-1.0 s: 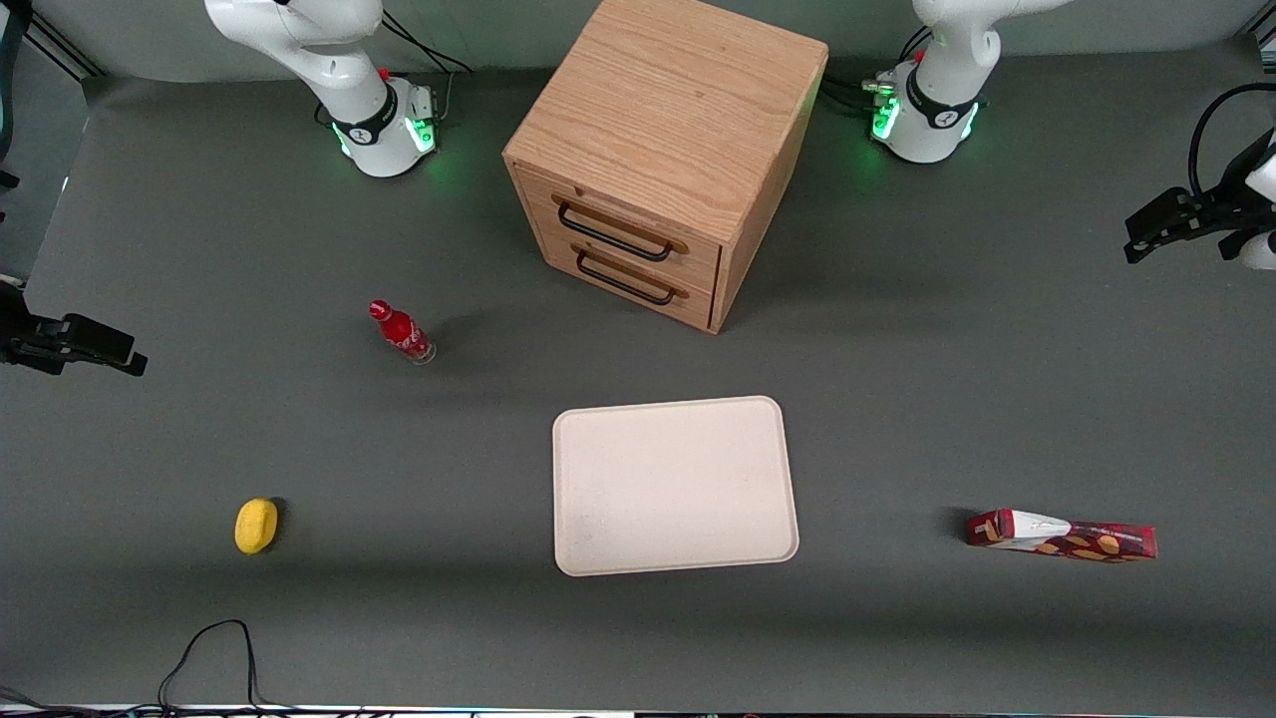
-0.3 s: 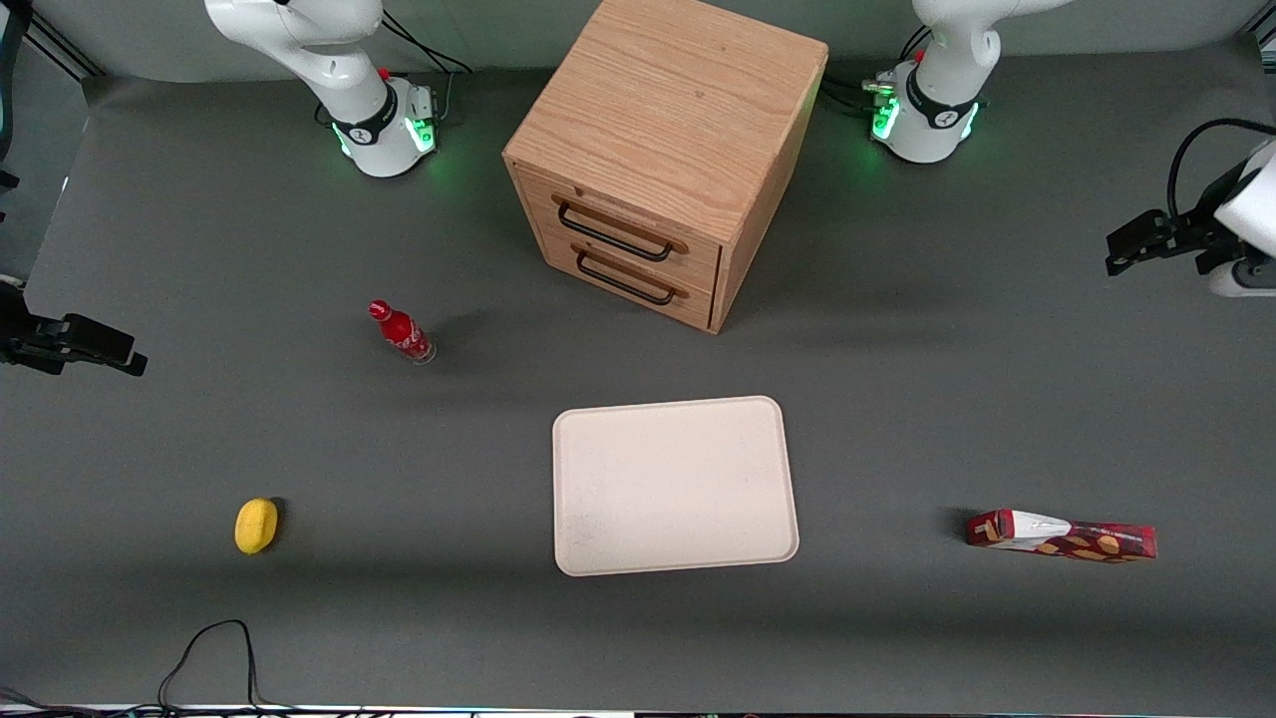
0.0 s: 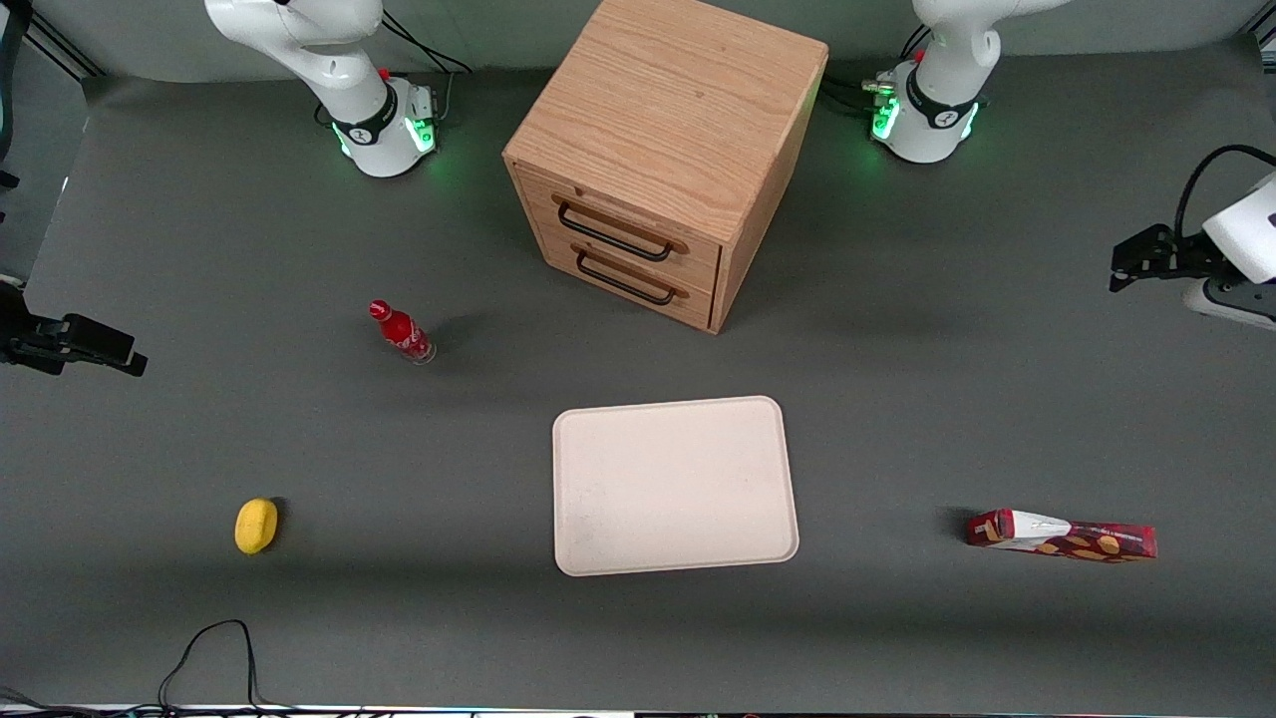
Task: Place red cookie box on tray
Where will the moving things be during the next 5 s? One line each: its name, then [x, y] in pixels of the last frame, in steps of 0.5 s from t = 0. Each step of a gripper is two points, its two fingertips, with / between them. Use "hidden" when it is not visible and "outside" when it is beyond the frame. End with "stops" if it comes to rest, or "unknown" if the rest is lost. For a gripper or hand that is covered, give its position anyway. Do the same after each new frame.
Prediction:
red cookie box: [1061, 536] [1061, 536] [1061, 536] [1061, 536] [1061, 536] [1066, 547] [1073, 546] [1070, 519] [1012, 495] [903, 488] [793, 481]
gripper: [1114, 287]/[1196, 308] [1169, 349]/[1236, 405] [1168, 448]/[1196, 517] [1108, 504]/[1124, 567] [1071, 517]/[1083, 570] [1074, 545]/[1076, 553] [1074, 543]/[1076, 547] [1095, 508]/[1099, 511] [1016, 466]/[1021, 468] [853, 448]/[858, 448] [780, 469]/[784, 469]

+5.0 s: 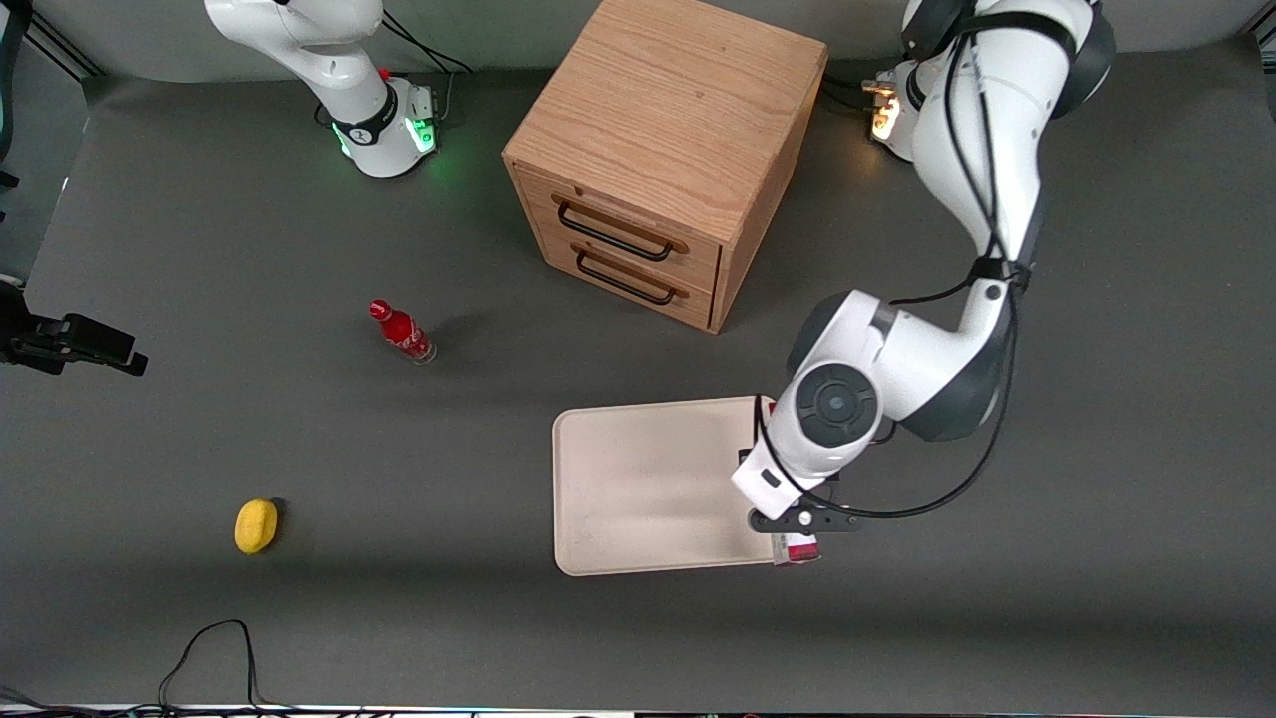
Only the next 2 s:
gripper: [778, 469]/[782, 469] [767, 473]/[770, 472] [757, 483]/[789, 481] [840, 485]/[910, 472] [1030, 415]/[1106, 400]

